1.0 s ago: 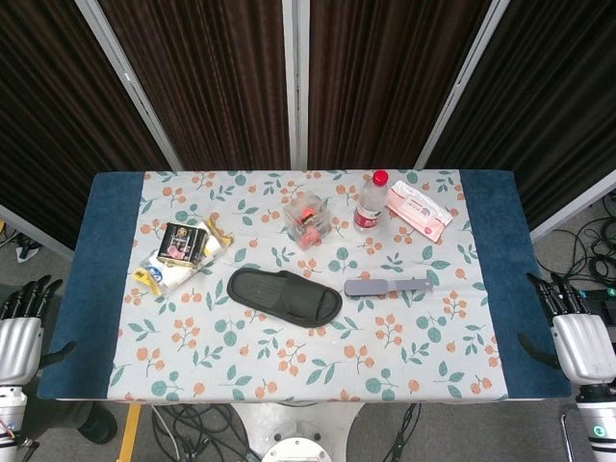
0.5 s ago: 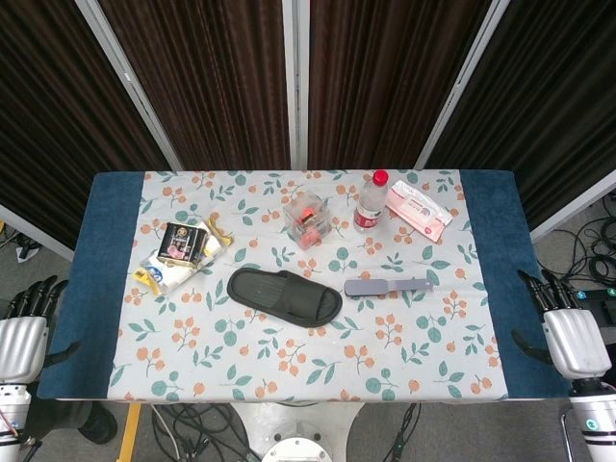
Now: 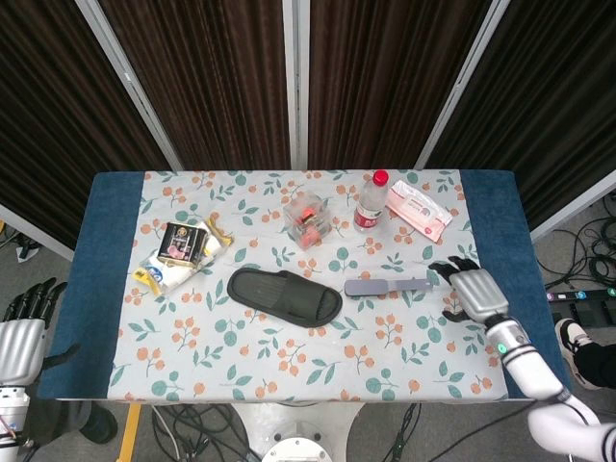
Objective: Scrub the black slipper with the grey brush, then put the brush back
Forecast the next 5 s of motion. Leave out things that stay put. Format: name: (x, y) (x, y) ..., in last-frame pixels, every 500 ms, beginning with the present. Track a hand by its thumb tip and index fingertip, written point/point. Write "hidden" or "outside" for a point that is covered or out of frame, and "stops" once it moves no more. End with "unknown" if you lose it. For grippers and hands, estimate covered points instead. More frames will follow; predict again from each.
grey brush: (387, 286) (387, 286) (387, 286) (386, 290) (384, 289) (384, 279) (384, 272) (370, 272) (365, 272) (345, 284) (334, 298)
left robot hand: (80, 346)/(66, 283) (78, 346)/(64, 284) (76, 346)/(62, 284) (73, 349)/(58, 287) (71, 350)/(55, 289) (82, 340)/(70, 280) (144, 315)/(152, 261) (219, 309)/(248, 259) (235, 306)/(264, 261) (240, 306)/(266, 267) (240, 305)/(265, 268)
right robot hand: (443, 312)/(429, 267) (413, 301)/(402, 276) (408, 301)/(400, 277) (401, 308)/(395, 284) (393, 305)/(391, 283) (391, 290)/(394, 279) (394, 282)/(394, 270) (382, 281)/(380, 269) (376, 281)/(374, 269) (358, 291)/(353, 280) (348, 303)/(339, 293)

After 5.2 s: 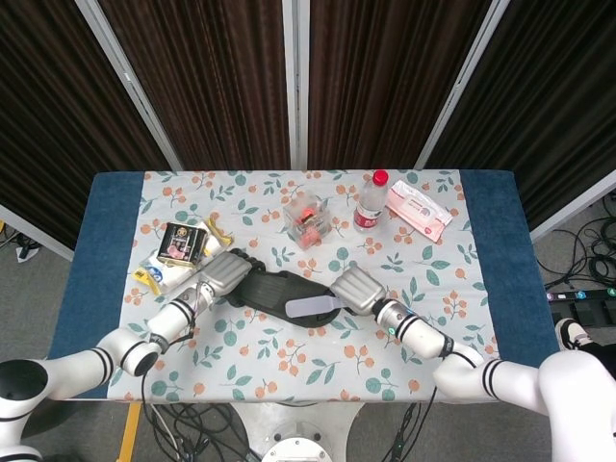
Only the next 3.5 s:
grey brush: (330, 303) (330, 286) (328, 302) (330, 293) (346, 310) (383, 285) stops
left robot hand: (240, 305)/(265, 268) (240, 307)/(265, 270) (239, 307)/(264, 270) (239, 307)/(264, 270) (235, 304)/(262, 263) (218, 294)/(247, 240) (168, 289)/(181, 232) (104, 299)/(99, 236)
right robot hand: (345, 308)/(335, 298) (344, 293)/(337, 283) (342, 307)/(333, 297) (343, 299)/(336, 288) (360, 315)/(352, 303) (398, 296)/(391, 279) (419, 306)/(404, 268) (480, 301)/(475, 238)

